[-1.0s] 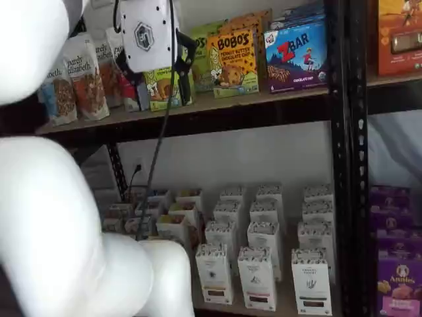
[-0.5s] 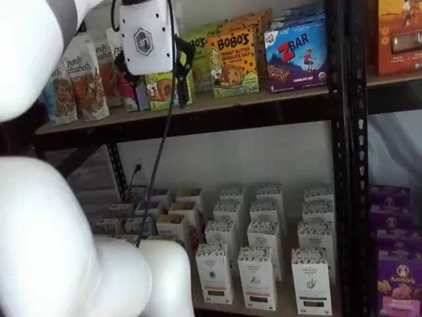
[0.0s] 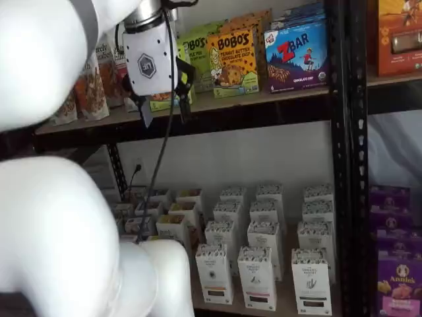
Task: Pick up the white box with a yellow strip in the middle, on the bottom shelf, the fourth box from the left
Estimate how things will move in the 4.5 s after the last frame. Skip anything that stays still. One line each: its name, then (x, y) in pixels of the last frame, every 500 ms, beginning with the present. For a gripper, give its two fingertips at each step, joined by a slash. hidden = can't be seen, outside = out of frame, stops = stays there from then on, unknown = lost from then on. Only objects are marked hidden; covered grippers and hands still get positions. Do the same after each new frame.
gripper: (150, 119)/(185, 115) (156, 142)/(189, 137) (152, 163)/(182, 161) (150, 185)/(178, 183) (150, 207)/(177, 205) (157, 216)/(183, 215) (166, 226)/(190, 225) (173, 234)/(197, 235) (177, 239)/(200, 239) (183, 237)/(206, 238)

